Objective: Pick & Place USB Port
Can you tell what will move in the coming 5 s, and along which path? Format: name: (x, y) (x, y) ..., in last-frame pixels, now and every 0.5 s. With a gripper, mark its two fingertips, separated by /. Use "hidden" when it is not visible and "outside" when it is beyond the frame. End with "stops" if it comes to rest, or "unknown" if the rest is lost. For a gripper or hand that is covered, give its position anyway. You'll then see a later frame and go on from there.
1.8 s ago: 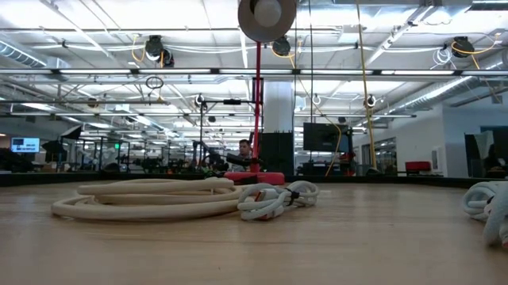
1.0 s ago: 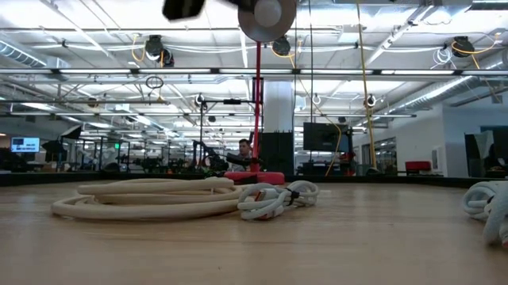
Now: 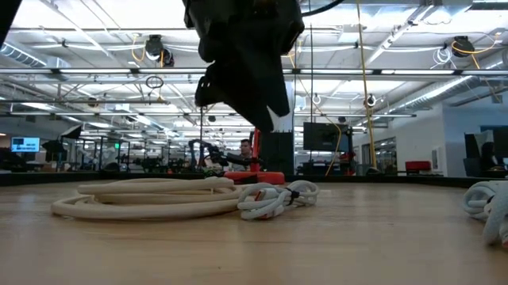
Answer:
robot's left gripper: (271, 132)/(285, 117) (279, 121)/(296, 102) (269, 118)/(287, 97) (271, 119)/(289, 99) (266, 119)/(283, 99) (235, 123)/(249, 108) (228, 127)/(241, 113) stops

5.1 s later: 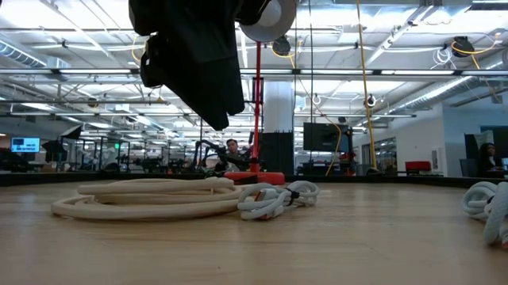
beige coiled cable: (149, 199) (149, 199) (149, 199) (149, 199) (149, 199) (149, 199) (149, 199) (133, 197) (239, 75) (388, 21) (409, 21)
robot's left gripper: (229, 128)/(243, 114) (220, 131)/(233, 118) (209, 136)/(220, 126) (232, 100)/(245, 86) (152, 14)/outside (116, 157)/(53, 160) (145, 188)/(82, 194) (86, 250)/(59, 263) outside outside outside

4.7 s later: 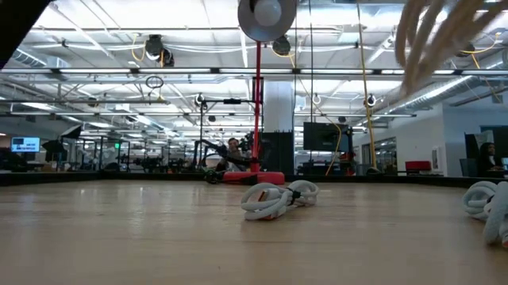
beige coiled cable: (451, 25) (382, 18) (312, 10) (258, 4) (261, 5) (264, 5) (267, 5) hidden hidden hidden hidden

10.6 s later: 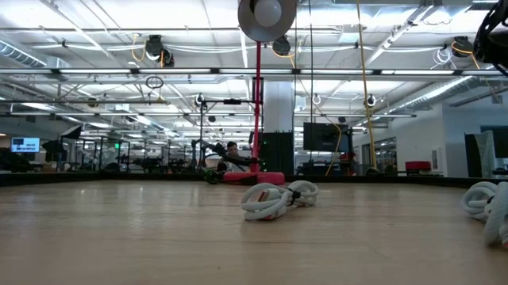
white braided cable bundle: (279, 200) (279, 200) (279, 200) (279, 200) (255, 175) (133, 51) hidden hidden hidden hidden hidden
white braided cable bundle: (495, 211) (495, 211) (495, 211) (495, 211) (495, 211) (495, 211) (495, 211) (495, 211) (495, 211) (487, 211) (448, 207)
robot's left gripper: outside outside (277, 36)/(279, 34) (262, 164)/(293, 159) (256, 203)/(292, 203) (164, 108)/(168, 106) outside outside outside outside outside
robot's right gripper: outside outside outside outside outside outside outside outside/(411, 2) (450, 27)/(412, 70) (472, 163)/(421, 170) (475, 219)/(455, 217)

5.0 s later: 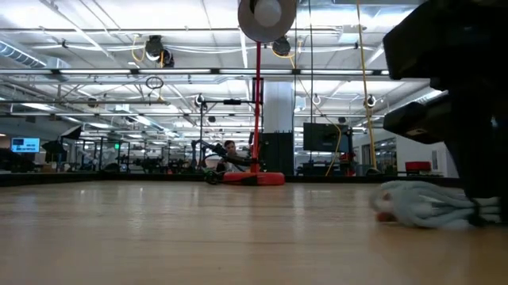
robot's right gripper: (475, 219)/(455, 217) (288, 31)/(289, 33) outside outside outside outside outside outside outside outside outside

